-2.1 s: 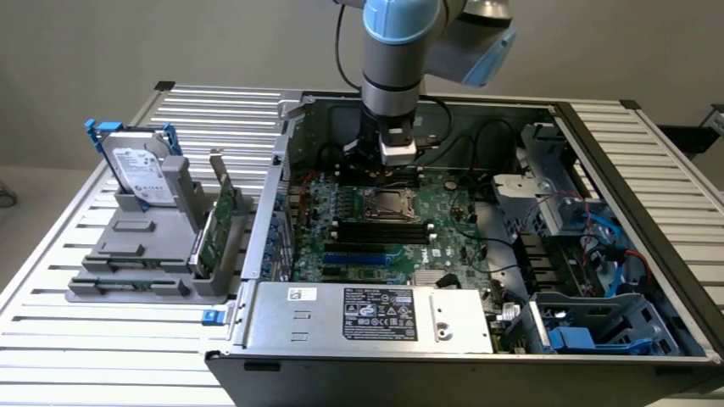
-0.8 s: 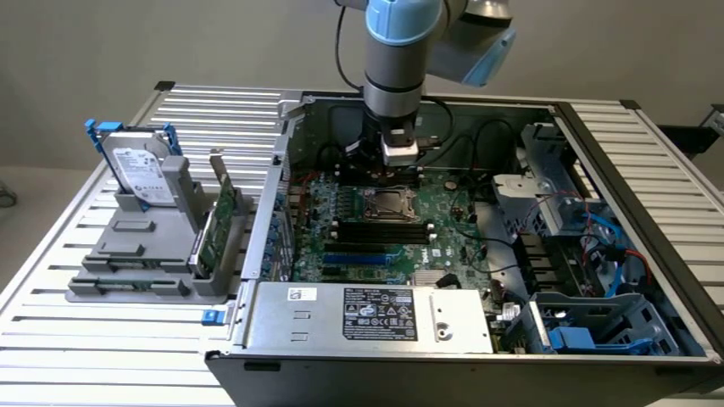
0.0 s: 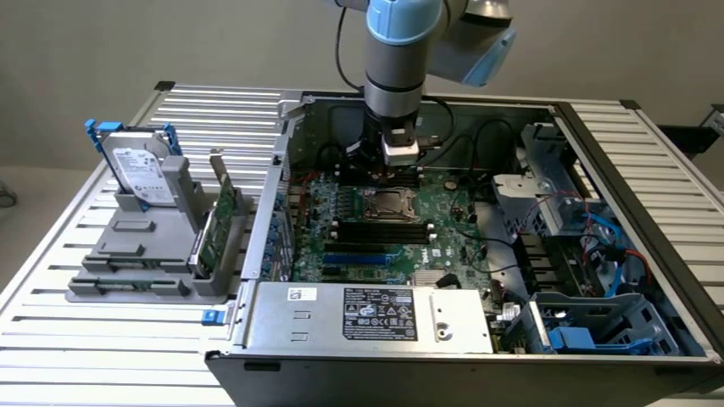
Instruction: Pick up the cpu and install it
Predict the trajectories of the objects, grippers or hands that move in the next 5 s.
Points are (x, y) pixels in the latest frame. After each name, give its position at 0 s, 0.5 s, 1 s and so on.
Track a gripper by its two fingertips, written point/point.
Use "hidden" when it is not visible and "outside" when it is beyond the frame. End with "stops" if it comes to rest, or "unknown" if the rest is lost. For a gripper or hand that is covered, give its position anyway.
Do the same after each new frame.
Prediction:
metal CPU socket lever: (387, 187) (387, 185) (387, 184) (387, 182) (384, 177) stops
gripper: (382, 184)/(382, 184) (381, 184)/(382, 184) (381, 184)/(381, 183) (380, 180)/(380, 180) (376, 176)/(376, 176) (372, 174)/(372, 174) stops

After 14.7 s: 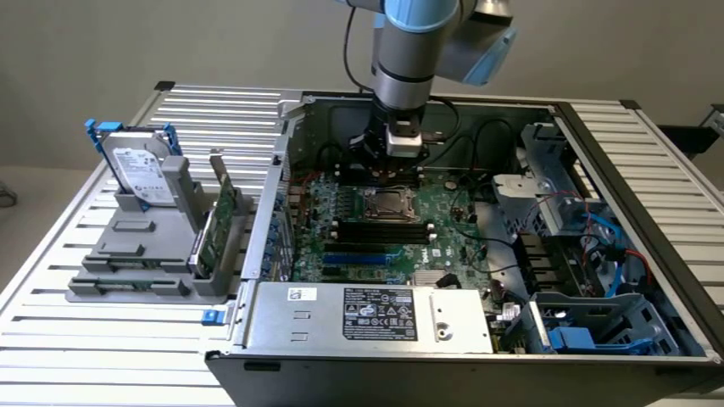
gripper: (382, 183)/(382, 183) (382, 184)/(383, 184) (383, 184)/(383, 184) (383, 183)/(383, 183) (382, 182)/(383, 182) (382, 181)/(382, 181) (379, 179)/(380, 179) (376, 174)/(376, 174) stops

